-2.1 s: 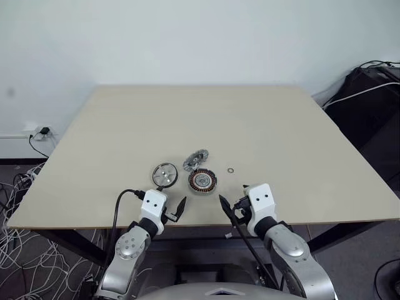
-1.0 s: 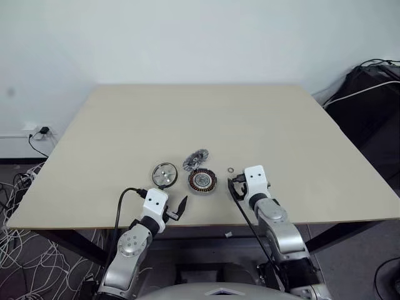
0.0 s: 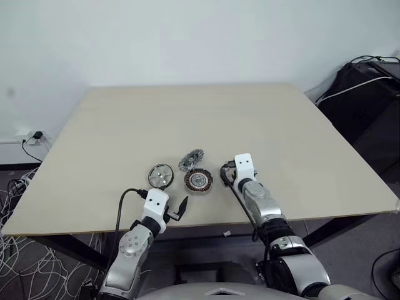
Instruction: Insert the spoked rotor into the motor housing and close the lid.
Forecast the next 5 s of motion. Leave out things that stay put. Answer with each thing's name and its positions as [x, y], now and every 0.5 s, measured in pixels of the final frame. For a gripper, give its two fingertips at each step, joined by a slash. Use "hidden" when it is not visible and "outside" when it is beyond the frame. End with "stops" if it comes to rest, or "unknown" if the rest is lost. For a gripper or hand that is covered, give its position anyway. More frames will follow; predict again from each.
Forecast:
right gripper: [223, 170]/[233, 169] [221, 170]/[227, 169] [224, 171]/[228, 170] [223, 171]/[226, 170] [217, 173]/[220, 172] [205, 176]/[209, 175] [196, 179]/[200, 178] stops

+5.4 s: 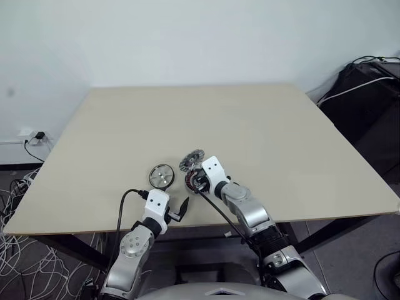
left gripper: [164, 186]/[189, 197] [164, 186]/[189, 197] [164, 186]/[189, 197] [164, 186]/[189, 197] [164, 186]/[189, 197] [164, 186]/[189, 197] [151, 186]/[171, 184] [150, 184]/[164, 180] [156, 173]/[162, 170] [160, 174]/[163, 171] [169, 175]/[171, 172]
right gripper: [197, 178]/[200, 176] [201, 176]/[204, 174] [199, 178]/[202, 176] [198, 177]/[201, 176] [199, 177]/[202, 176] [199, 180]/[202, 179] [205, 175]/[208, 174] [207, 177]/[210, 175] stops

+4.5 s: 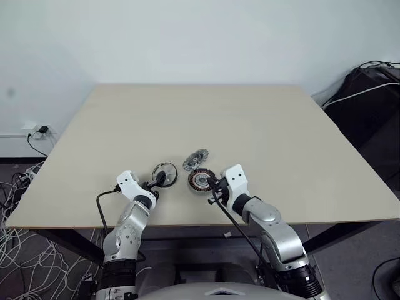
spoked rotor: [164, 175] [169, 174] [169, 172] [167, 167] [165, 162] [168, 155] [202, 162] [203, 175] stops
left gripper: [160, 174]/[163, 171] [169, 175]/[171, 172] [166, 173]/[168, 171] [162, 170]/[165, 168] [158, 167]/[161, 165] [160, 161]/[163, 160] [191, 168]/[195, 166] [195, 180]/[197, 178] [193, 182]/[195, 179] [195, 180]/[197, 177] [197, 178]/[199, 176]
right gripper: [206, 179]/[209, 178] [207, 179]/[209, 177] [206, 180]/[209, 178] [206, 180]/[209, 178] [206, 180]/[208, 179] [207, 183]/[209, 181] [213, 192]/[215, 191] [216, 200]/[217, 199] stops

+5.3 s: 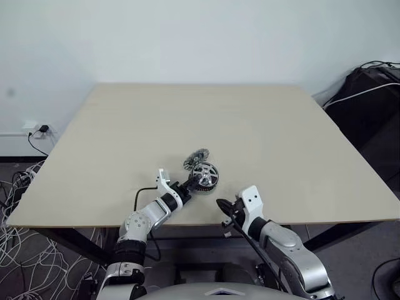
left gripper: [198, 178]/[200, 175] [195, 176]/[197, 174] [192, 175]/[193, 173] [187, 178]/[189, 176] [184, 184]/[185, 182] [184, 185]/[185, 183] [184, 185]/[185, 183] [185, 186]/[186, 184] [185, 190]/[186, 188] [183, 195]/[184, 193] [183, 196]/[184, 194]
right gripper: [216, 201]/[217, 199] [215, 197]/[217, 195] [215, 194]/[217, 192] [215, 185]/[217, 183] [209, 174]/[212, 172] [202, 176]/[205, 175] [198, 178]/[201, 176] [200, 178]/[202, 177] [203, 180]/[205, 176] [205, 183]/[207, 175] [207, 187]/[209, 174]

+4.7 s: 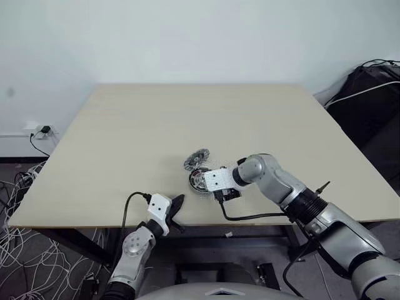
spoked rotor: [202, 179] [202, 179] [202, 179] [203, 179] [216, 181] [223, 181] [227, 183] [219, 184] [215, 185] [211, 187] [212, 187]
motor housing with copper coils: [202, 181] [202, 181] [202, 182] [203, 181] [215, 184] [222, 184] [225, 185] [218, 186] [215, 187] [211, 189] [212, 189]
round grey motor lid: [196, 159] [196, 159] [196, 160] [202, 162] [227, 166] [242, 169] [246, 171] [238, 171] [235, 171] hidden [223, 173]
left gripper: [184, 196]/[184, 194] [183, 196]/[184, 194] [184, 197]/[185, 195] [188, 197]/[189, 196] [190, 197]/[191, 196] [193, 198]/[194, 196] [192, 198]/[192, 196] [192, 206]/[192, 204] [192, 209]/[193, 207] [190, 201]/[191, 199] [188, 199]/[189, 197]
right gripper: [206, 185]/[208, 174] [208, 188]/[211, 174] [206, 189]/[209, 173] [206, 189]/[209, 172] [212, 191]/[217, 175] [211, 188]/[219, 176] [212, 186]/[218, 178] [205, 187]/[209, 182] [193, 183]/[196, 179] [171, 174]/[173, 172] [214, 140]/[217, 139]

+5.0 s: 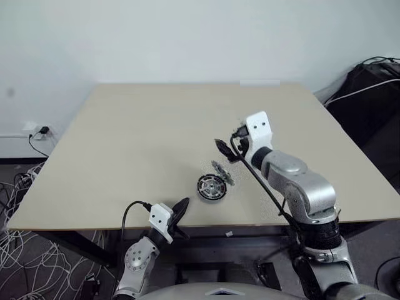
round grey motor lid: [223, 173] [225, 172] [225, 172] [225, 172] [225, 174] [223, 178] [223, 180] [221, 180] [217, 182] [209, 184] [209, 185]
left gripper: [188, 199]/[189, 197] [190, 191]/[191, 189] [190, 191]/[190, 190] [189, 192]/[190, 190] [188, 192]/[188, 190] [185, 192]/[186, 190] [185, 194]/[186, 193] [185, 196]/[186, 194] [186, 196]/[186, 194] [188, 196]/[189, 194] [190, 193]/[191, 191]
right gripper: [214, 140]/[217, 139] [243, 162]/[246, 161] [239, 171]/[241, 169] [234, 180]/[237, 178] [229, 189]/[231, 187] [225, 198]/[227, 195] [226, 196]/[229, 193] [222, 187]/[225, 185] [211, 183]/[213, 181] [201, 190]/[202, 188] [201, 178]/[203, 176]

